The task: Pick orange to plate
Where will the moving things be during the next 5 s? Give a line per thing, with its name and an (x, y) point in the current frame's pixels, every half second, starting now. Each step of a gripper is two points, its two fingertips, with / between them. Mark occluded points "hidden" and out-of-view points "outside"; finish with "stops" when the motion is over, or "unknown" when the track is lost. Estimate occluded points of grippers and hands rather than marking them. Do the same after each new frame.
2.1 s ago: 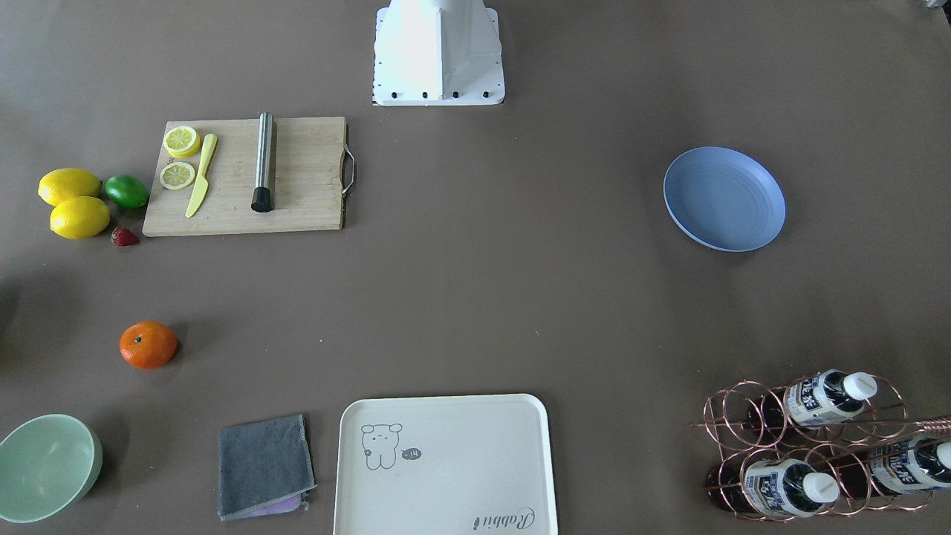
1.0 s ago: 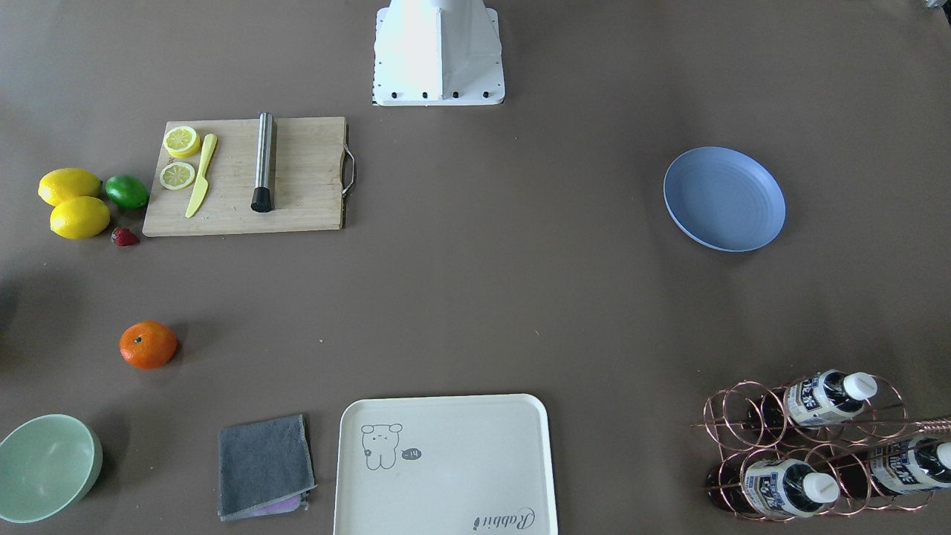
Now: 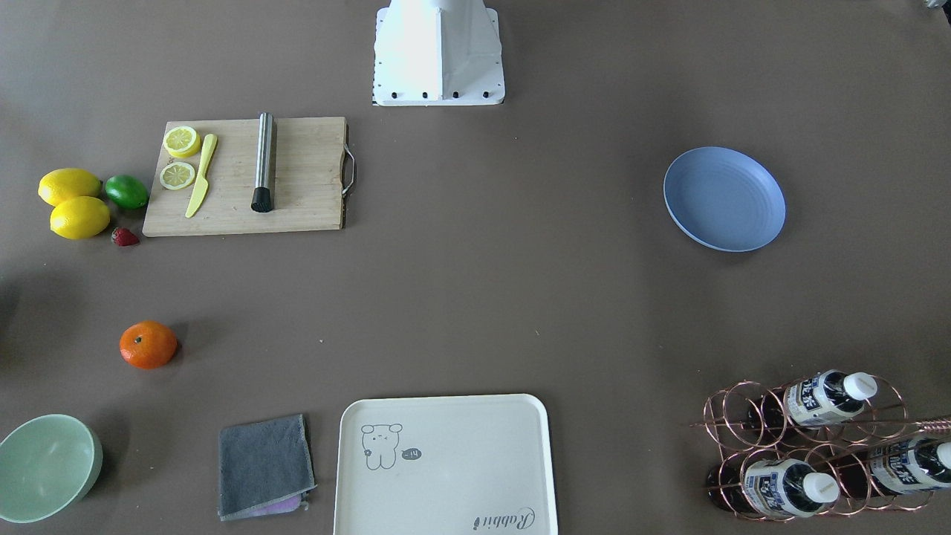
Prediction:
blue plate: (724, 199) (724, 199) (724, 199) (724, 199) (724, 199) (724, 199) (723, 199) (705, 203) (686, 207) (588, 229) (494, 249)
robot's left gripper: outside outside outside/(914, 188) (857, 213)/(813, 197) (811, 216)/(772, 202) (794, 216)/(761, 202) (788, 215)/(760, 204) (770, 211)/(765, 209) (750, 215)/(748, 214) (647, 244)/(645, 244) (533, 256)/(531, 255)
robot's right gripper: outside outside outside (8, 216)/outside (24, 216)/outside stops

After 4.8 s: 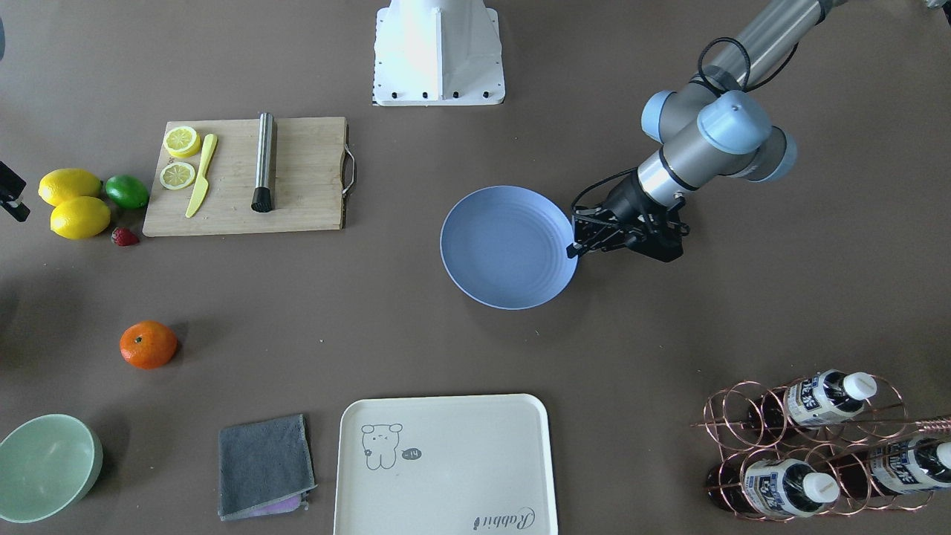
blue plate: (508, 247) (469, 252) (441, 256) stops
orange: (147, 345) (147, 345) (147, 345) (147, 345) (147, 345) (147, 345) (149, 344) (152, 344) (155, 343) (155, 343) (181, 338)
robot's left gripper: (567, 256)/(566, 255) (506, 254)/(504, 254) (521, 263)/(500, 259) (641, 272)/(592, 262) (870, 242)/(815, 226) outside outside outside outside stops
robot's right gripper: (23, 218)/outside (23, 218)/outside (28, 219)/outside (80, 255)/(16, 259) (153, 286)/(88, 289) (179, 328)/(115, 332) (181, 342)/(120, 347) (175, 340)/(116, 345) (179, 341)/(119, 346) (183, 339)/(124, 344) (190, 337)/(132, 343)

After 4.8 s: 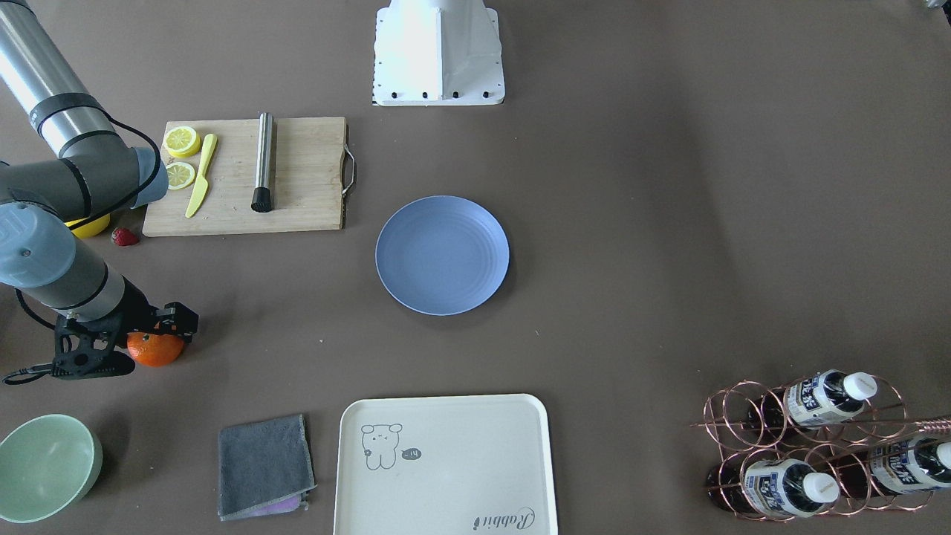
orange: (155, 343) (229, 329) (303, 315) (357, 294) (405, 270) (444, 251) stops
robot's right gripper: (188, 338)/(129, 343) (193, 338)/(143, 343) (297, 322)/(253, 321) (435, 272)/(394, 263) (462, 257)/(424, 247) (473, 255)/(423, 244) (410, 248)/(349, 242) (193, 251)/(122, 261) outside outside outside

